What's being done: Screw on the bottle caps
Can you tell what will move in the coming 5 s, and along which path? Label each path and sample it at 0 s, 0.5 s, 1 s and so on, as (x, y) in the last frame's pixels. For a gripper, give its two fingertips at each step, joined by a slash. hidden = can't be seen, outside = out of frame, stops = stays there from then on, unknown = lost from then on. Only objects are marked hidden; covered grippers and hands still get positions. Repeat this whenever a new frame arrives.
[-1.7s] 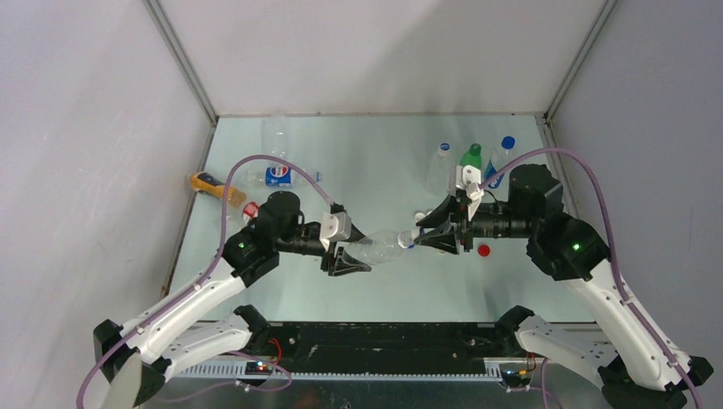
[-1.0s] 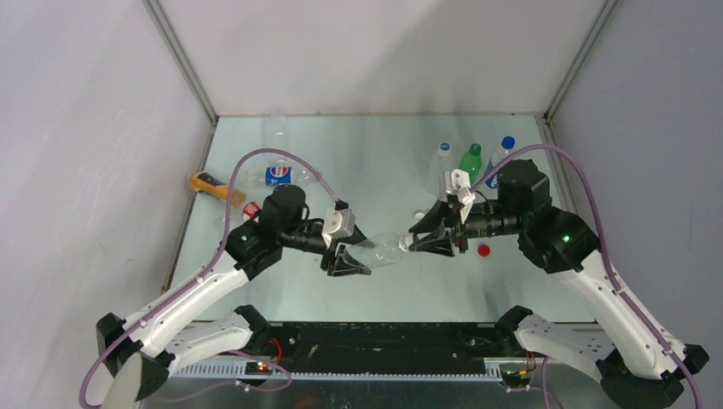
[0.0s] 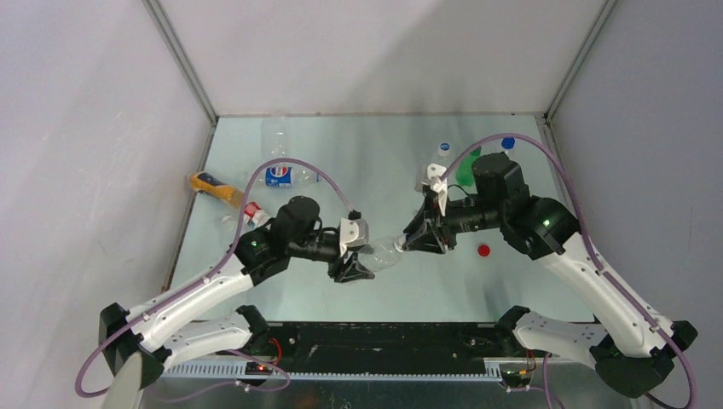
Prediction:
clear plastic bottle: (377, 255) (377, 244) (375, 241) (374, 237) (371, 238) (377, 244) (385, 251) (385, 251) (385, 251) (384, 251) (379, 255)
white and blue bottle cap: (403, 241) (403, 233) (402, 229) (401, 225) hidden hidden (411, 233) (412, 233) (412, 235) (410, 235) (410, 241)
robot's left gripper: (375, 255)/(376, 275) (372, 241)/(377, 261) (371, 235)/(377, 254) (368, 231)/(375, 250) (368, 228)/(375, 247) (377, 233)/(384, 250) (380, 250)/(385, 268) (382, 250)/(385, 269) (381, 253)/(384, 271) (381, 253)/(383, 272) (375, 255)/(375, 275)
robot's right gripper: (401, 245)/(402, 234) (402, 231)/(408, 223) (399, 223)/(407, 220) (398, 222)/(406, 222) (395, 219)/(407, 219) (393, 222)/(421, 214) (420, 237)/(434, 208) (417, 246)/(422, 219) (412, 242)/(416, 220) (411, 236)/(412, 230) (412, 247)/(413, 239)

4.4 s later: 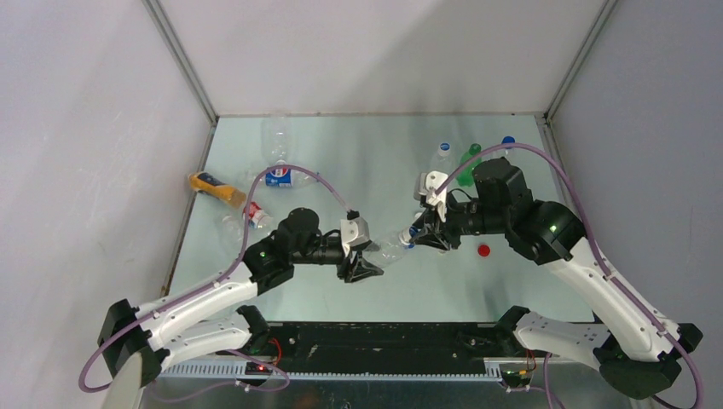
clear plastic bottle: (384, 251) (380, 254) (378, 251) (377, 245) (375, 239) (373, 233) (370, 230) (370, 229) (374, 230) (380, 236) (381, 243)
white and blue bottle cap: (410, 234) (410, 241) (407, 239) (403, 232) (398, 225) (394, 218) (391, 214) hidden hidden (402, 215) (406, 224)
robot's left gripper: (381, 252)/(384, 271) (376, 255)/(376, 275) (375, 248)/(377, 267) (372, 242)/(377, 261) (368, 232)/(376, 250) (366, 228)/(375, 245) (366, 226)/(376, 242) (367, 227)/(377, 244) (375, 225)/(384, 241) (378, 245)/(382, 263) (379, 248)/(382, 266)
robot's right gripper: (411, 237)/(412, 228) (413, 247)/(413, 238) (408, 237)/(409, 229) (403, 234)/(405, 226) (398, 222)/(403, 218) (394, 215)/(400, 213) (392, 211)/(398, 209) (392, 212)/(399, 210) (392, 238)/(415, 219) (418, 237)/(427, 206) (411, 240)/(414, 212)

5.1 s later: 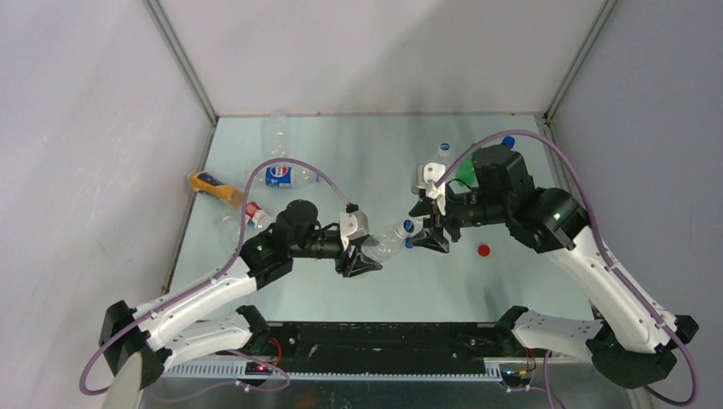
clear plastic bottle: (382, 245) (380, 247) (375, 249) (374, 243) (372, 238) (369, 232) (368, 228) (370, 224) (372, 222) (376, 231) (378, 242)
white and blue bottle cap: (407, 227) (406, 230) (402, 235) (396, 227) (392, 221) (389, 214) (387, 208) (389, 200) (392, 196) (397, 208) (401, 222)
robot's left gripper: (379, 247)/(382, 265) (379, 249)/(381, 267) (375, 248)/(377, 267) (374, 242)/(379, 260) (372, 237)/(379, 255) (367, 226)/(377, 243) (366, 222)/(377, 238) (367, 222)/(379, 238) (370, 222)/(381, 237) (375, 228)/(383, 246) (380, 241)/(384, 260)
robot's right gripper: (408, 240)/(409, 215) (407, 232)/(407, 224) (404, 238)/(404, 229) (396, 226)/(398, 218) (392, 222)/(396, 216) (388, 208)/(395, 206) (388, 202)/(395, 200) (383, 206)/(399, 202) (403, 214)/(429, 194) (412, 224)/(431, 194) (414, 240)/(422, 204)

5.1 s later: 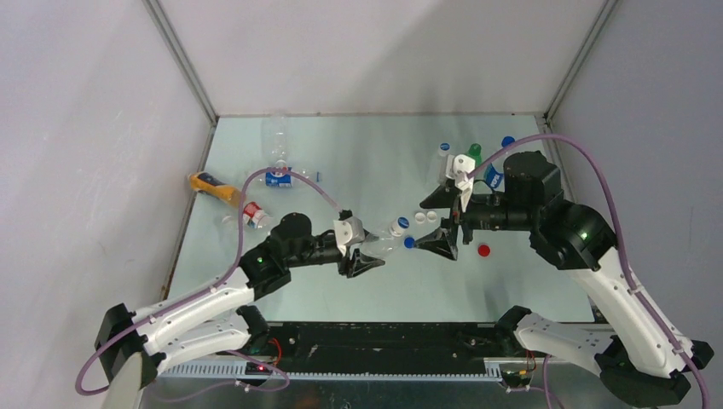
clear plastic bottle: (378, 244) (378, 245) (378, 247) (378, 252) (378, 249) (374, 236) (372, 228) (373, 226) (377, 228) (383, 237) (386, 243)
white and blue bottle cap: (402, 224) (403, 226) (403, 229) (403, 233) (401, 228) (396, 218) (393, 211) hidden (401, 207) (406, 216) (411, 223)
robot's left gripper: (380, 241)/(385, 260) (381, 243)/(385, 263) (382, 244)/(385, 264) (382, 252)/(381, 272) (381, 246)/(381, 265) (372, 227)/(380, 245) (369, 218)/(380, 235) (373, 219)/(384, 235) (374, 221)/(385, 236) (383, 238)/(389, 256) (389, 241)/(393, 261)
robot's right gripper: (413, 241)/(420, 205) (404, 239)/(406, 213) (401, 232)/(401, 224) (402, 238)/(401, 228) (399, 231)/(400, 222) (393, 214)/(399, 208) (393, 203)/(400, 201) (395, 202)/(404, 199) (401, 209)/(427, 195) (414, 229)/(425, 197) (413, 234)/(415, 205)

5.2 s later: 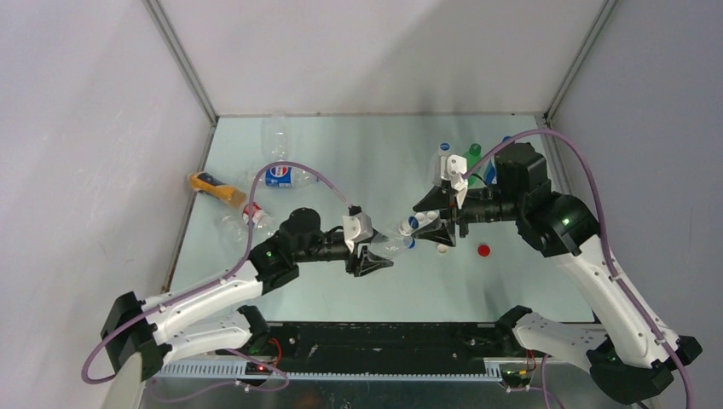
clear plastic bottle: (386, 243) (386, 240) (375, 235) (342, 224) (327, 217) (331, 217) (329, 216) (314, 211) (305, 213) (318, 220) (332, 226)
white and blue bottle cap: (412, 224) (412, 222) (414, 224) (417, 232) hidden (396, 273) (396, 273) hidden hidden hidden hidden
robot's left gripper: (389, 242)/(393, 261) (389, 243)/(393, 262) (377, 239)/(382, 256) (333, 226)/(345, 241) (321, 220)/(335, 235) (324, 221)/(338, 235) (322, 217)/(336, 232) (309, 211)/(325, 226) (302, 216)/(318, 230) (303, 218)/(318, 232) (314, 222)/(328, 237)
robot's right gripper: (412, 232)/(413, 209) (411, 227)/(411, 215) (417, 220)/(419, 210) (404, 251)/(409, 244) (401, 265)/(408, 261) (393, 271)/(411, 261) (400, 265)/(412, 249) (396, 278)/(402, 259) (394, 278)/(399, 260) (396, 278)/(400, 264) (397, 273)/(399, 265)

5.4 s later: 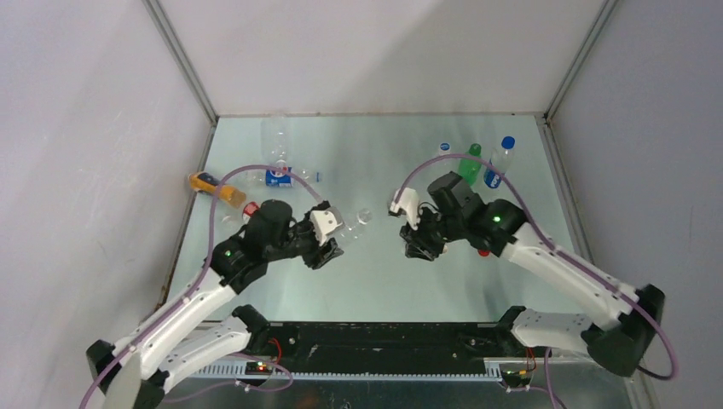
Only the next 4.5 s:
clear plastic bottle: (345, 232) (354, 245) (354, 255) (355, 260) (355, 261) (357, 262) (358, 262) (359, 254) (359, 247) (359, 242)
white and blue bottle cap: hidden (408, 246) (400, 247) (396, 250) (395, 254) (396, 257) (396, 257) (393, 248) (390, 239) (388, 234)
robot's left gripper: (335, 233)/(343, 251) (349, 253)/(347, 272) (348, 262)/(343, 280) (351, 261)/(345, 279) (350, 262)/(344, 280) (355, 260)/(349, 278) (358, 264)/(352, 282) (361, 256)/(360, 276) (360, 244)/(362, 265) (359, 237)/(363, 257)
robot's right gripper: (407, 252)/(410, 243) (412, 256)/(413, 244) (400, 249)/(398, 237) (393, 252)/(389, 241) (393, 257)/(389, 246) (393, 258)/(389, 247) (394, 262)/(390, 251) (388, 254)/(387, 241) (384, 246)/(385, 234) (382, 240)/(385, 230)

